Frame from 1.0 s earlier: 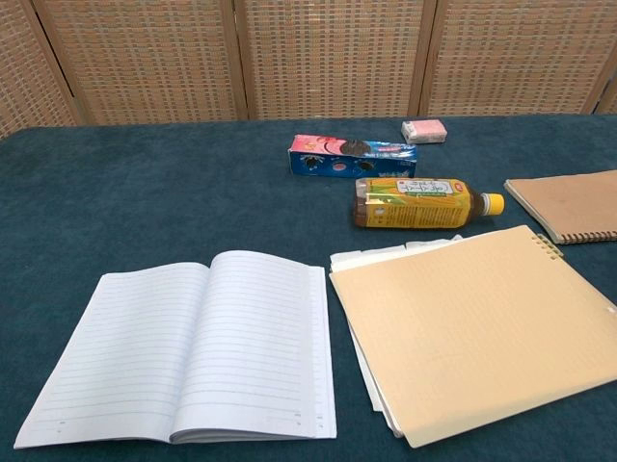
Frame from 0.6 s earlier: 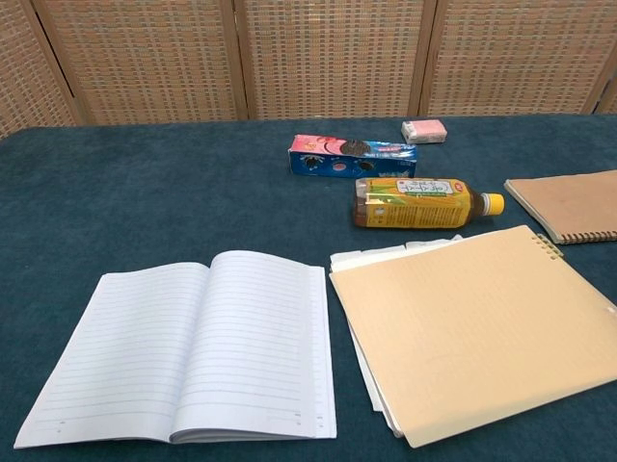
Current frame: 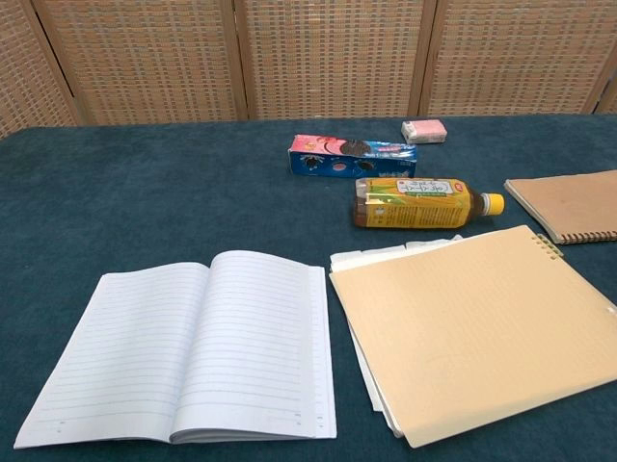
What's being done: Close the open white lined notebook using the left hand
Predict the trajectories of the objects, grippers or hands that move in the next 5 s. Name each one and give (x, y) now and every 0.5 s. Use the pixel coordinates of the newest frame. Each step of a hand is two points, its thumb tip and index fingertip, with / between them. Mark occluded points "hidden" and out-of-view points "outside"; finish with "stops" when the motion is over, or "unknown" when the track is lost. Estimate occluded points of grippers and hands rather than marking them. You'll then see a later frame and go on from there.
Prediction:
white lined notebook: (191, 351) (191, 351) (191, 351) (191, 351) (191, 351) (191, 351) (190, 349) (190, 344) (192, 322) (201, 312) (232, 321)
left robot hand: outside outside (0, 385)/(54, 250) (30, 428)/(104, 291) (59, 448)/(139, 313) (74, 452)/(153, 321) (78, 444)/(152, 316) (79, 431)/(150, 310) (82, 368)/(151, 266) (92, 308)/(159, 195) (139, 272)/(199, 161)

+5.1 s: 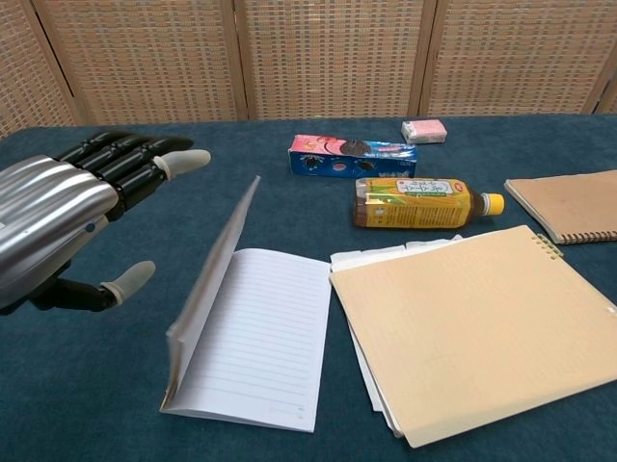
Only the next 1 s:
white lined notebook: (239, 323) (253, 335) (255, 337)
left robot hand: (150, 266)/(208, 156) (115, 267)/(172, 158) outside

